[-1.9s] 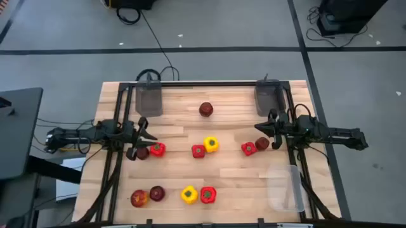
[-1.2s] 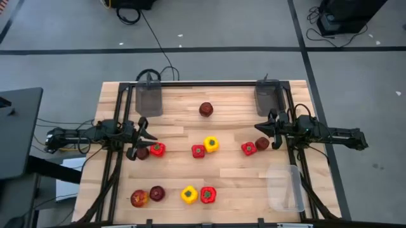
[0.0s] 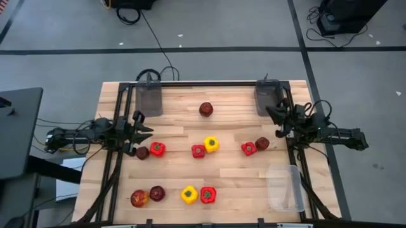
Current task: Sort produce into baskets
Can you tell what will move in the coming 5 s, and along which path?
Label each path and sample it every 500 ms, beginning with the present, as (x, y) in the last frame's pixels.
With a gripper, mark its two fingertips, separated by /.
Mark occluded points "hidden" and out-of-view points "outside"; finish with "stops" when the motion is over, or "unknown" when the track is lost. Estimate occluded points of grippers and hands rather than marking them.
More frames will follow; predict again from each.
robot's left gripper: (154, 131)/(153, 135) (161, 120)/(162, 126) (166, 118)/(169, 127) (168, 121)/(171, 130) (168, 122)/(171, 131) (168, 122)/(171, 131) (168, 122)/(171, 130) (168, 123)/(171, 131) (168, 124)/(170, 132) (171, 115)/(176, 128) (188, 109)/(194, 121)
robot's right gripper: (265, 108)/(265, 107) (250, 123)/(251, 118) (260, 136)/(264, 126) (262, 147)/(266, 133) (260, 149)/(266, 136) (261, 140)/(265, 131) (264, 99)/(273, 93) (262, 94)/(270, 90) (258, 94)/(269, 89) (256, 87)/(267, 82) (237, 102)/(244, 93)

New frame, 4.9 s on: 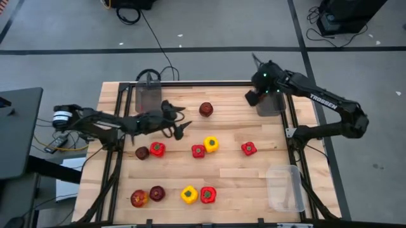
dark red pomegranate: (206, 109) (206, 109) (206, 109) (206, 109) (205, 109) (205, 108) (212, 103) (240, 89) (259, 92) (260, 98) (261, 101)
robot's left gripper: (186, 109)/(192, 121) (187, 105)/(194, 116) (187, 105)/(193, 116) (182, 99)/(190, 109) (183, 97)/(190, 108) (184, 94)/(191, 106) (184, 94)/(191, 106) (183, 94)/(191, 105) (182, 93)/(189, 104) (182, 90)/(189, 101) (182, 89)/(189, 100)
robot's right gripper: (244, 97)/(253, 88) (210, 113)/(212, 100) (204, 112)/(209, 99) (205, 111)/(208, 97) (203, 115)/(205, 101) (203, 113)/(206, 102) (207, 108)/(210, 98) (237, 92)/(245, 83) (259, 100)/(270, 95) (256, 104)/(267, 100) (254, 105)/(265, 101)

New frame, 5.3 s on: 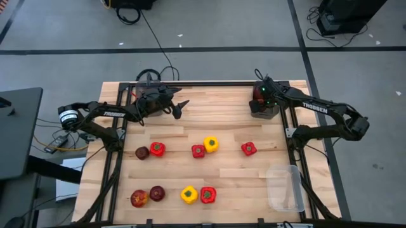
dark maroon round fruit: (142, 153) (142, 153) (142, 153) (142, 153) (142, 153) (142, 153) hidden hidden hidden hidden (220, 124)
red bell pepper: (157, 149) (157, 149) (157, 149) (157, 149) (157, 149) (157, 149) (159, 150) (166, 151) (174, 152) (180, 153) (180, 153)
robot's left gripper: (182, 89)/(189, 100) (182, 90)/(189, 101) (186, 108)/(189, 118) (174, 132)/(172, 141) (140, 141)/(145, 149) (141, 145)/(145, 156) (140, 147)/(144, 156) (150, 132)/(154, 141) (175, 122)/(177, 132) (206, 115)/(206, 124) (220, 120)/(218, 129)
robot's right gripper: (253, 105)/(265, 101) (249, 100)/(259, 94) (231, 115)/(238, 104) (213, 134)/(217, 120) (204, 141)/(207, 127) (202, 141)/(205, 128) (202, 140)/(205, 127) (206, 134)/(211, 122) (220, 128)/(229, 118) (236, 128)/(246, 119) (245, 128)/(256, 120)

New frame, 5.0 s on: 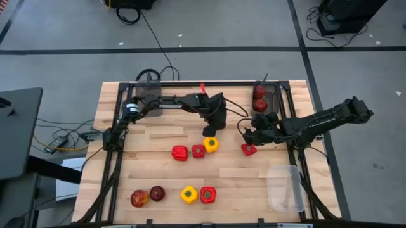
dark maroon round fruit: (220, 124) (221, 127) (218, 125) (217, 125) (217, 125) (216, 125) (216, 125) (210, 116) (215, 110) (211, 115) (209, 116)
robot's left gripper: (220, 120)/(218, 129) (223, 120)/(221, 132) (216, 115)/(214, 129) (196, 108)/(196, 122) (181, 110)/(184, 124) (180, 113)/(183, 127) (183, 112)/(186, 125) (192, 111)/(195, 124) (205, 106)/(206, 122) (212, 110)/(212, 126) (212, 114)/(212, 124)
robot's right gripper: (245, 128)/(256, 120) (242, 128)/(253, 120) (226, 131)/(233, 119) (217, 126)/(220, 113) (215, 127)/(213, 114) (214, 131)/(213, 117) (216, 132)/(215, 121) (208, 122)/(208, 113) (215, 113)/(216, 103) (210, 121)/(211, 110) (209, 121)/(211, 111)

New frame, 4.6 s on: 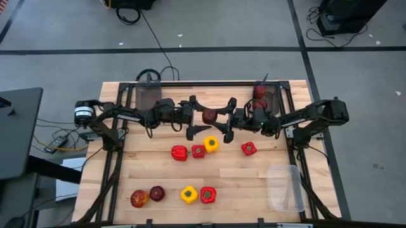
dark maroon round fruit: (209, 116) (209, 116) (209, 117) hidden hidden hidden hidden hidden hidden hidden (265, 89)
robot's left gripper: (212, 111)/(212, 126) (212, 114)/(211, 124) (211, 114)/(211, 124) (211, 115)/(211, 124) (211, 114)/(211, 124) (206, 111)/(207, 125) (206, 112)/(207, 126) (206, 114)/(207, 127) (206, 116)/(207, 129) (203, 119)/(203, 132) (203, 119)/(203, 132)
robot's right gripper: (209, 121)/(211, 111) (209, 121)/(211, 110) (213, 118)/(218, 103) (209, 125)/(210, 110) (209, 125)/(210, 113) (228, 118)/(230, 107) (257, 102)/(264, 94) (266, 94)/(275, 91) (264, 91)/(273, 90) (260, 93)/(270, 93) (258, 88)/(270, 89)

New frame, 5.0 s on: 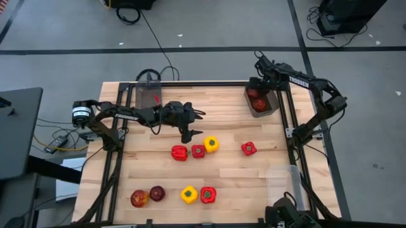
robot's left gripper: (203, 119)/(203, 132) (203, 119)/(203, 132) (203, 118)/(204, 131) (203, 119)/(203, 132) (202, 119)/(203, 132) (194, 118)/(194, 132) (175, 131)/(174, 144) (162, 154)/(163, 167) (148, 174)/(149, 187) (155, 183)/(153, 198) (159, 188)/(157, 203)
robot's right gripper: (258, 88)/(270, 89) (258, 83)/(272, 83) (260, 86)/(269, 86) (263, 87)/(263, 87) (265, 87)/(265, 87) (255, 85)/(257, 85) (229, 113)/(230, 112) (212, 127)/(212, 124) (201, 136)/(202, 133) (198, 145)/(199, 138) (200, 153)/(202, 138)

